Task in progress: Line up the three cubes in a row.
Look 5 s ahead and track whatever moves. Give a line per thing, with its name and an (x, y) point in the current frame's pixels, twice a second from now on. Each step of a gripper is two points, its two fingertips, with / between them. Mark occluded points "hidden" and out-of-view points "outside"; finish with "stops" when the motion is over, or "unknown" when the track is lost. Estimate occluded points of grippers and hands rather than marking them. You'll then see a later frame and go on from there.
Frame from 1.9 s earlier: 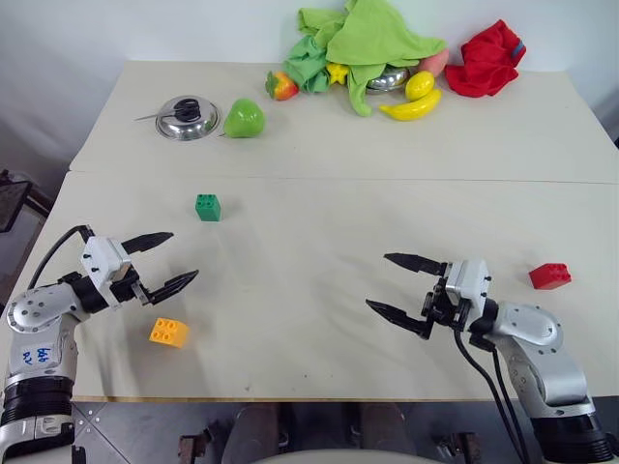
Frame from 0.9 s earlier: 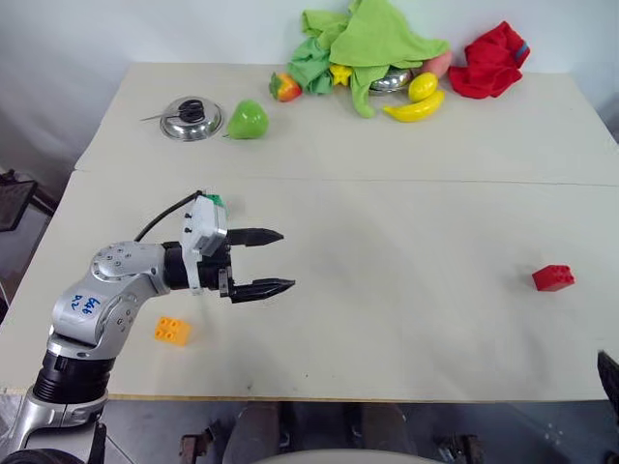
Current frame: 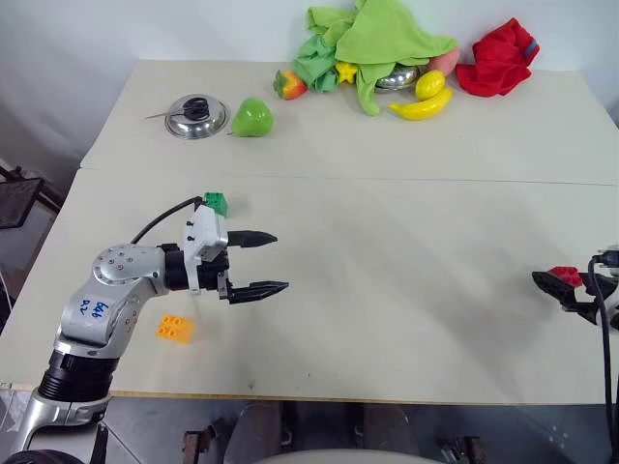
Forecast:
red toy brick: (563, 278) (539, 253) (445, 255) (425, 264) (426, 265) (427, 266) (423, 265) (427, 266) (427, 267) (433, 270) (428, 267)
green toy brick: (216, 205) (210, 207) (207, 207) (205, 208) (207, 207) (209, 206) (204, 207) (208, 206) (212, 206) (268, 198) (350, 241)
left gripper: (278, 239)/(289, 284) (274, 238)/(286, 283) (264, 229)/(278, 273) (233, 233)/(252, 273) (118, 266)/(152, 291) (31, 290)/(77, 304) (150, 212)/(191, 223) (197, 199)/(228, 206) (208, 199)/(230, 208) (274, 186)/(287, 216) (356, 235)/(359, 259)
right gripper: (565, 270)/(532, 273) (535, 244)/(509, 253) (432, 245)/(428, 270) (408, 255)/(410, 281) (400, 247)/(400, 292) (394, 241)/(391, 300) (419, 227)/(404, 282) (415, 226)/(396, 281) (415, 234)/(395, 287) (461, 248)/(438, 301) (503, 271)/(476, 319)

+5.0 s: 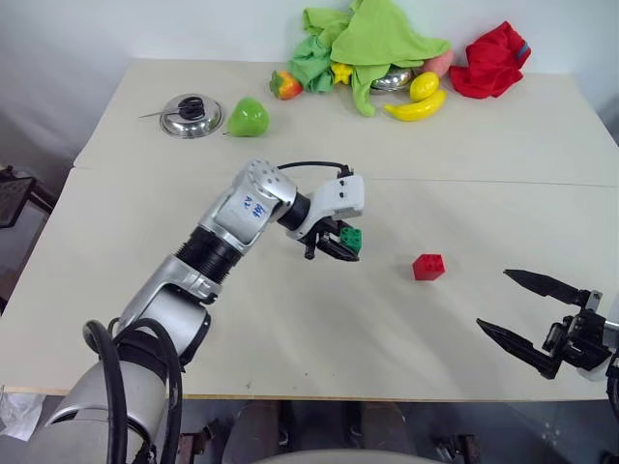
green toy brick: (350, 241) (356, 252) (360, 260) (358, 262) (356, 262) (355, 262) (354, 262) (348, 262) (359, 263) stops
orange toy brick: hidden hidden hidden hidden (171, 326) (170, 327) (169, 328) (165, 337) (196, 284) (273, 252) (303, 254)
left gripper: (356, 235)/(359, 259) (361, 247)/(365, 269) (365, 252)/(369, 278) (344, 213)/(341, 253) (289, 175)/(282, 229) (229, 229)/(231, 279) (169, 283)/(180, 330) (170, 319)/(194, 354) (198, 274)/(214, 299) (273, 245)/(279, 267) (304, 247)/(306, 268)
right gripper: (503, 271)/(476, 319) (507, 283)/(479, 330) (514, 284)/(486, 332) (495, 274)/(471, 323) (459, 258)/(443, 312) (443, 272)/(436, 329) (427, 285)/(429, 345) (441, 297)/(442, 353) (438, 295)/(437, 351) (452, 289)/(439, 343) (463, 290)/(443, 343)

